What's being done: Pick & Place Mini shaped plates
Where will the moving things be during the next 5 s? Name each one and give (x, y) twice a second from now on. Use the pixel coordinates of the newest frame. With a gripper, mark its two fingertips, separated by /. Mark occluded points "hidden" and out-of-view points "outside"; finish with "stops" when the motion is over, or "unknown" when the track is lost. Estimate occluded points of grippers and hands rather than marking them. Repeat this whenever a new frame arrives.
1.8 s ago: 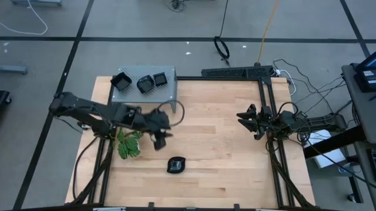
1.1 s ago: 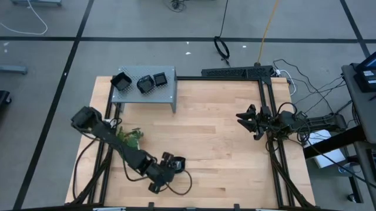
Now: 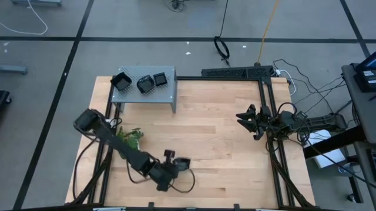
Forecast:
black leaf-shaped mini plate: (182, 164) (176, 114) (160, 79) (148, 82) stops
robot's left gripper: (178, 172)/(178, 172) (179, 125)/(179, 125) (166, 88)/(167, 88) (149, 85)/(149, 85) (148, 85)/(148, 85) (148, 85)/(148, 86) (147, 87)/(148, 88) (147, 87)/(147, 88) (146, 86)/(148, 88) (147, 80)/(151, 86) (135, 78)/(138, 86)

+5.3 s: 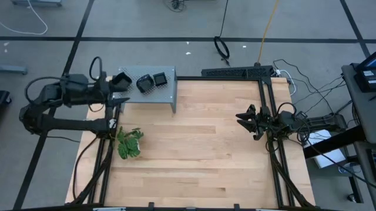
robot's left gripper: (130, 89)/(132, 97) (134, 92)/(135, 99) (132, 95)/(134, 102) (133, 97)/(134, 104) (137, 99)/(138, 106) (140, 101)/(141, 107) stops

